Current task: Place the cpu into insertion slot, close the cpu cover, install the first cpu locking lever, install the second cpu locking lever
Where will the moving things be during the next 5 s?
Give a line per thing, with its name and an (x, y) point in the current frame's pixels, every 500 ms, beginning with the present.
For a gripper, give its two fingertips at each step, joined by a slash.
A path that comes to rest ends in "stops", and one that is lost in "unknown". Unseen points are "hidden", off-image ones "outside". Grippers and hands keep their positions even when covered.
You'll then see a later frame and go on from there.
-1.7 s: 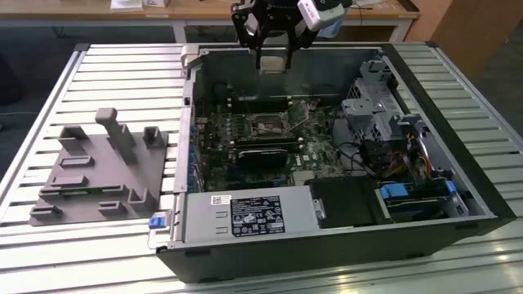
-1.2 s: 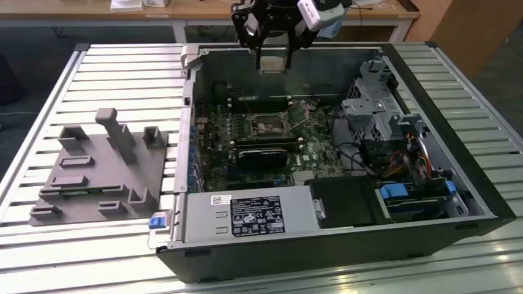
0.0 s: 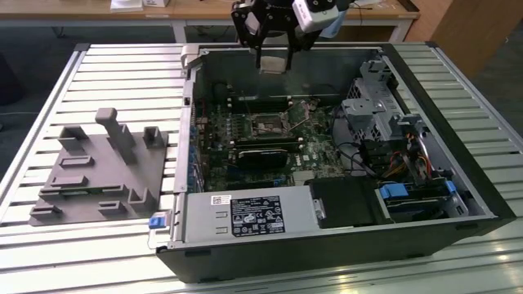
gripper: (284, 74)/(260, 72) (285, 75)/(260, 72) (286, 76)/(261, 72) (286, 77)/(262, 71) (286, 78)/(263, 71) (287, 79)/(264, 71) (287, 80)/(265, 71) (287, 81)/(266, 71) stops

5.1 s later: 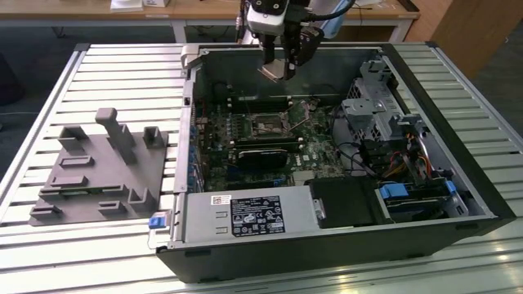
silver CPU chip: (275, 70) (275, 71) (275, 72) (275, 72) (275, 73) (274, 75) (274, 77) (274, 79) (274, 81) (273, 84) (273, 86)
gripper: (286, 84)/(269, 72) (286, 85)/(270, 72) (286, 87)/(271, 73) (285, 88)/(272, 73) (285, 89)/(272, 74) (284, 90)/(273, 75) (283, 91)/(274, 76) (282, 94)/(273, 78) (280, 97)/(272, 81) (279, 100)/(273, 84) (278, 102)/(273, 86)

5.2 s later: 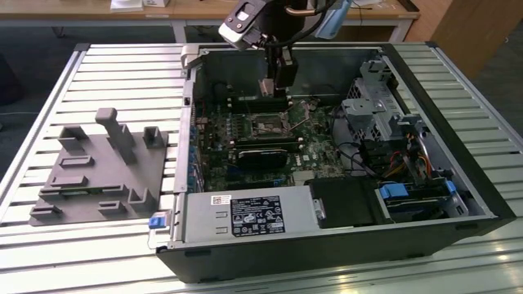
silver CPU chip: (273, 87) (273, 89) (274, 91) (273, 94) (273, 96) (273, 98) (273, 100) (273, 101) (273, 103) stops
gripper: (278, 102)/(273, 87) (278, 103)/(273, 88) (277, 106)/(272, 91) (277, 109)/(272, 94) (276, 111)/(273, 96) (276, 113)/(273, 98) (276, 115)/(273, 100) (276, 116)/(273, 101) (276, 117)/(273, 102) (276, 120)/(273, 104) (276, 121)/(273, 106)

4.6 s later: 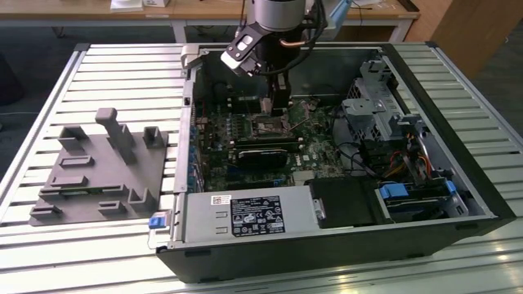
silver CPU chip: (273, 105) (273, 107) (273, 108) (274, 110) (273, 111) (273, 112) (273, 114) (273, 115) (272, 117) stops
gripper: (276, 120)/(273, 105) (276, 122)/(273, 106) (276, 123)/(273, 108) (277, 124)/(273, 109) (276, 125)/(273, 110) (276, 125)/(272, 111) (276, 126)/(273, 112) (278, 128)/(274, 113) (277, 130)/(274, 115) (275, 132)/(272, 118) (274, 133)/(271, 119)

